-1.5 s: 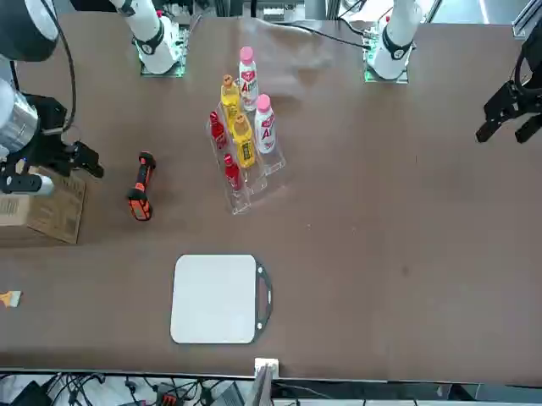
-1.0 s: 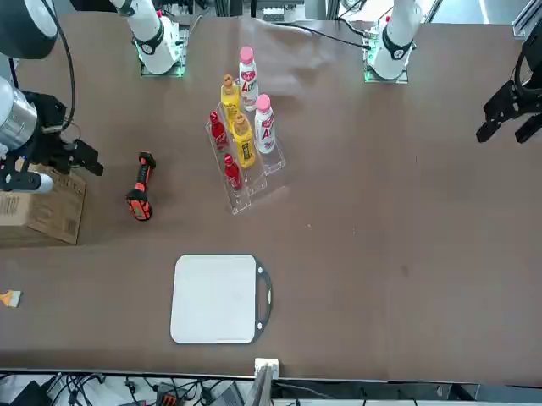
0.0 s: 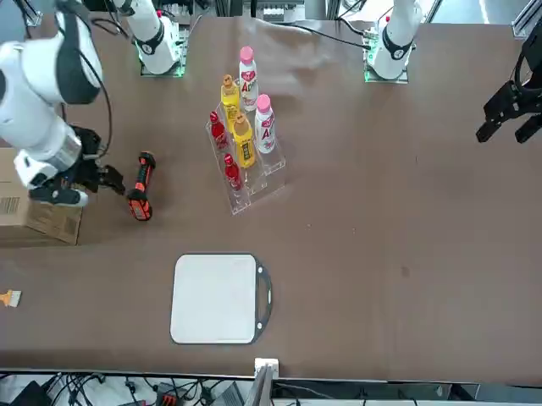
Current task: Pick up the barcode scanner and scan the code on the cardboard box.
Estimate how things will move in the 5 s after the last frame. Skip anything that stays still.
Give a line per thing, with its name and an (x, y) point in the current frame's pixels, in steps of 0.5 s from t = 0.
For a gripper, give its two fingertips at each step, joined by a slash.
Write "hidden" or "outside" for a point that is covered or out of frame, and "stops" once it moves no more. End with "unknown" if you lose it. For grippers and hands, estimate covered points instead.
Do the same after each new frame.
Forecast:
orange and black barcode scanner: (141, 188) (141, 188) (141, 188) (141, 188) (141, 188) (141, 187) (135, 185) (125, 184) (81, 174) (25, 161) (8, 163)
left gripper: (122, 193)/(120, 178) (134, 191)/(133, 173) (146, 189)/(147, 169) (153, 189)/(154, 167) (153, 189)/(154, 167) (152, 187)/(152, 172) (147, 184)/(147, 176) (139, 183)/(139, 175) (96, 175)/(96, 165) (43, 164)/(42, 153) (22, 167)/(21, 155)

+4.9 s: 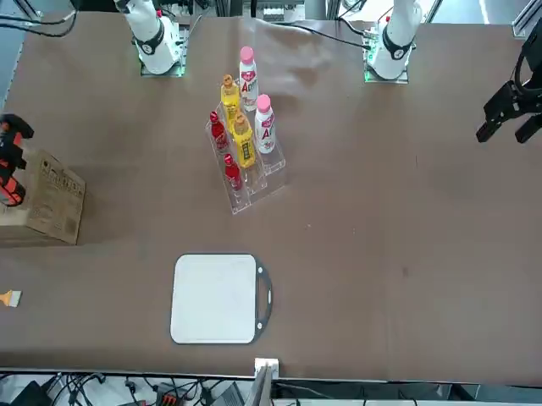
orange and black barcode scanner: (8, 162) (5, 166) (2, 171) (3, 174) (9, 175) (62, 192) (119, 201) (139, 202) (149, 202) (157, 202) (155, 204)
left gripper: (24, 166)/(22, 154) (18, 170)/(17, 157) (13, 173)/(11, 161) (15, 176)/(13, 164) (25, 179)/(23, 167) (77, 195)/(76, 183) (132, 202)/(132, 192) (152, 203)/(152, 194) (161, 203)/(161, 195) (169, 205)/(169, 194) (156, 206)/(155, 186)

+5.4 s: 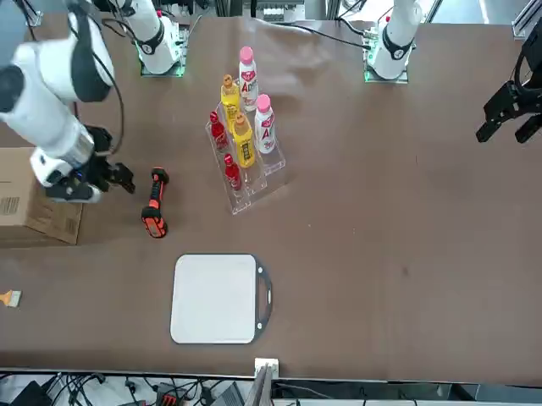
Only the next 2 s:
left gripper: (133, 191)/(130, 174) (97, 170)/(93, 151) (90, 171)/(85, 152) (82, 172)/(76, 153) (75, 173)/(68, 154)

